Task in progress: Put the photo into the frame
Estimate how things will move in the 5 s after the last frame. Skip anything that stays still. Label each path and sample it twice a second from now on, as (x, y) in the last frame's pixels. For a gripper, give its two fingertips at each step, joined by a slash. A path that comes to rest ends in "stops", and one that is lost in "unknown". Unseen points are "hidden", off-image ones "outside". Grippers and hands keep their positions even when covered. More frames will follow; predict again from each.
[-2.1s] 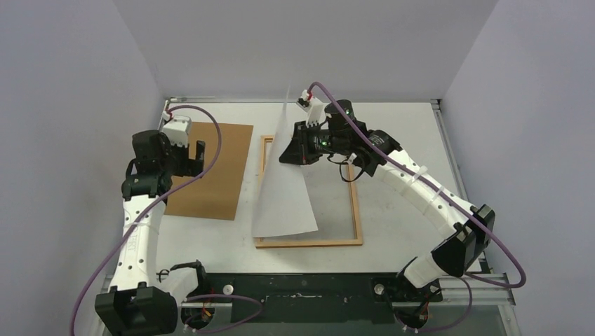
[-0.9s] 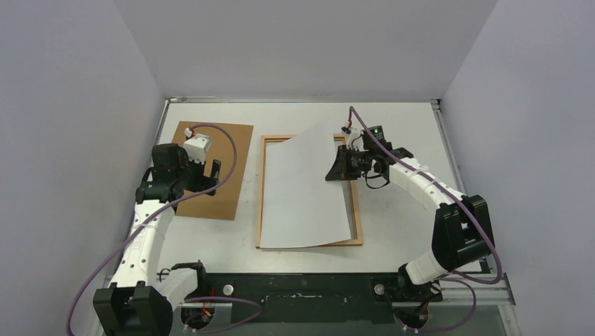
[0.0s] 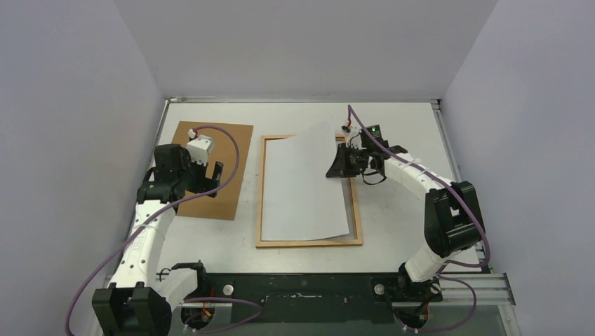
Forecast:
white photo sheet: (303, 186) (304, 186) (307, 188) (308, 189) (308, 189) (308, 189) (314, 188) (322, 187) (329, 187) stops
wooden picture frame: (308, 189) (308, 189) (308, 189) (308, 189) (308, 189) (308, 189) (314, 188) (322, 187) (329, 187) stops
brown backing board: (205, 170) (205, 170) (205, 170) (205, 170) (205, 170) (205, 170) (205, 170) (205, 170) (205, 170) (208, 170) (218, 171)
robot's left gripper: (192, 174)/(220, 183) (192, 174)/(220, 184) (193, 174)/(220, 184) (192, 178)/(218, 186) (156, 180)/(183, 182) (144, 181)/(171, 184) (136, 178)/(161, 180) (136, 165)/(160, 169) (135, 167)/(158, 171) (138, 165)/(160, 169) (156, 174)/(175, 178)
robot's right gripper: (327, 175)/(328, 175) (321, 174)/(335, 174) (327, 174)/(350, 172) (329, 167)/(354, 165) (244, 177)/(269, 169) (225, 196)/(248, 189) (231, 187)/(255, 182) (245, 179)/(269, 177) (252, 181)/(275, 178) (255, 181)/(278, 179) (250, 178)/(273, 178)

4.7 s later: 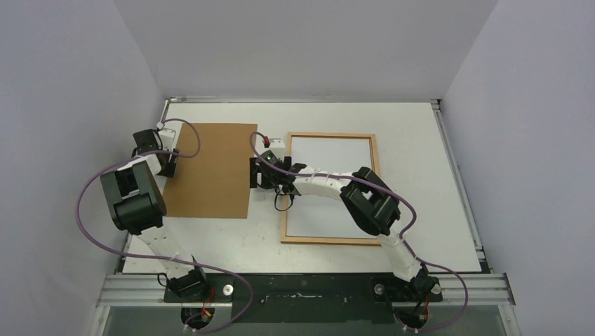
brown backing board: (211, 170) (219, 171) (220, 170) (221, 170) (224, 172) (227, 172) (231, 171) (239, 173) (249, 172) (256, 173) (261, 174)
robot's left gripper: (148, 168)/(167, 172) (158, 176)/(176, 180) (161, 176)/(177, 180) (169, 176)/(177, 178) (178, 176)/(180, 177) (184, 175)/(186, 176) (189, 176)/(190, 176) (199, 175)/(200, 176) (209, 174)/(210, 175) (214, 174)/(215, 175) (219, 176)/(220, 176)
robot's right gripper: (253, 181)/(277, 179) (246, 175)/(269, 177) (240, 172)/(262, 176) (240, 171)/(261, 178) (242, 173)/(262, 181) (246, 176)/(267, 185) (248, 171)/(269, 179) (257, 175)/(278, 184) (267, 173)/(288, 183) (274, 176)/(294, 186) (280, 178)/(302, 186)

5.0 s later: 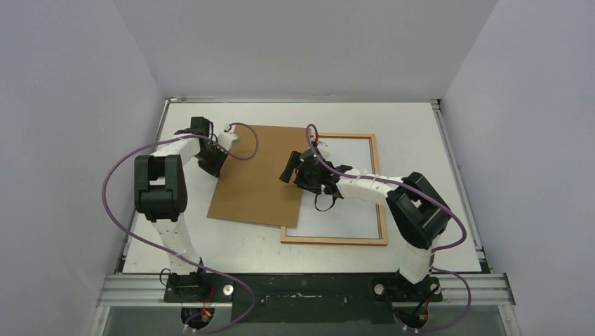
brown backing board: (261, 174) (264, 172) (266, 171) (268, 173) (269, 173) (269, 173) (269, 173) (267, 172) (258, 167) (251, 166) (248, 173)
robot's left gripper: (219, 176)/(220, 177) (221, 177)/(222, 177) (223, 177)/(224, 178) (225, 178)/(226, 179) (225, 179)/(226, 179) (225, 179)/(226, 179) (225, 179)/(226, 179) (223, 179)/(224, 180) (220, 180)/(221, 181) (192, 143)/(205, 149) (180, 113)/(194, 139)
robot's right gripper: (280, 178)/(302, 186) (283, 174)/(305, 181) (287, 170)/(308, 178) (288, 173)/(310, 180) (295, 164)/(316, 171) (293, 169)/(315, 176) (292, 171)/(311, 178) (302, 173)/(305, 174) (296, 165)/(298, 166) (261, 144)/(263, 144) (249, 145)/(251, 144)

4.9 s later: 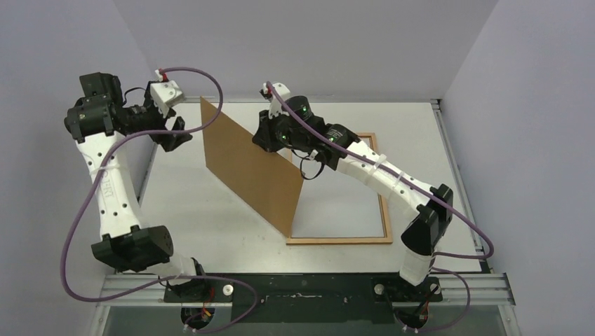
brown backing board: (251, 169) (235, 191) (228, 206) (226, 211) (226, 212) (216, 203) (210, 192) (239, 166) (253, 143) (268, 134) (299, 130)
robot's left gripper: (177, 114)/(193, 136) (196, 140)/(202, 170) (199, 155)/(200, 186) (209, 167)/(206, 188) (206, 182)/(205, 185) (191, 195)/(190, 197) (181, 187)/(180, 189) (217, 162)/(216, 162) (218, 153)/(217, 153) (210, 147)/(210, 148) (218, 135)/(216, 153)
robot's right gripper: (253, 140)/(255, 139) (230, 168)/(232, 166) (228, 187)/(230, 185) (223, 194)/(225, 192) (217, 194)/(224, 187) (212, 184)/(229, 170) (241, 151)/(265, 144) (284, 132)/(302, 133) (300, 123)/(302, 125) (310, 123)/(309, 123) (325, 122)/(326, 123)

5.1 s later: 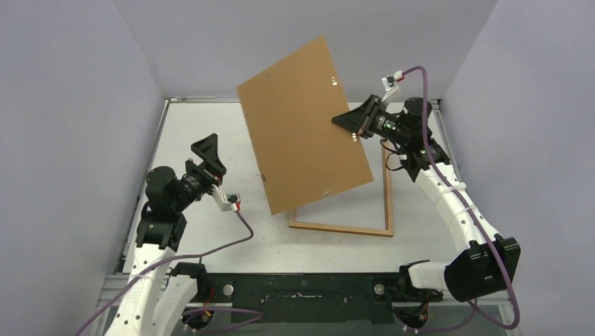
white photo sheet: (342, 178) (342, 178) (342, 178) (342, 178) (342, 178) (342, 178) (341, 179) (329, 182) (308, 189) stops
wooden picture frame: (342, 178) (342, 178) (342, 178) (342, 178) (342, 178) (342, 178) (341, 179) (329, 182) (308, 189) stops
brown backing board: (303, 129) (341, 128) (369, 127) (370, 136) (368, 139) (367, 142) (365, 144) (359, 148) (347, 154) (332, 161) (317, 167)
robot's left gripper: (217, 135)/(216, 155) (226, 121)/(240, 148) (278, 149)/(296, 162) (285, 156)/(301, 163) (293, 162)/(304, 167) (294, 165)/(302, 169) (296, 167)/(302, 169) (284, 169)/(288, 170) (260, 178)/(263, 179) (246, 176)/(259, 173) (238, 176)/(249, 174)
robot's right gripper: (333, 119)/(334, 120) (366, 119)/(367, 120) (393, 122)/(395, 123) (394, 128)/(396, 129) (391, 131)/(393, 132) (390, 133)/(391, 134) (387, 135)/(389, 136) (383, 140)/(384, 141) (371, 146)/(372, 147) (342, 153)/(343, 154) (331, 157)/(332, 158)

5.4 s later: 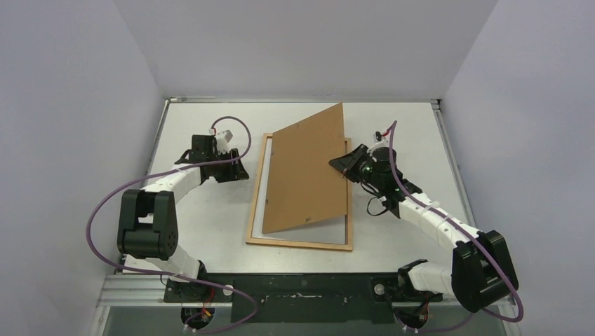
robot's left gripper: (239, 178)/(248, 176) (242, 182)/(249, 181) (246, 182)/(251, 181) (247, 183)/(252, 182) (248, 183)/(253, 182) (250, 184)/(255, 183) (253, 185)/(256, 184) stops
robot's right gripper: (330, 162)/(331, 163) (328, 163)/(329, 164) (327, 168)/(328, 169) (326, 168)/(327, 170) (326, 170)/(327, 171) (326, 172)/(327, 173) (326, 173)/(327, 174) (327, 173)/(329, 174) (328, 173)/(329, 173) (327, 173)/(328, 173) (323, 179)/(342, 186)

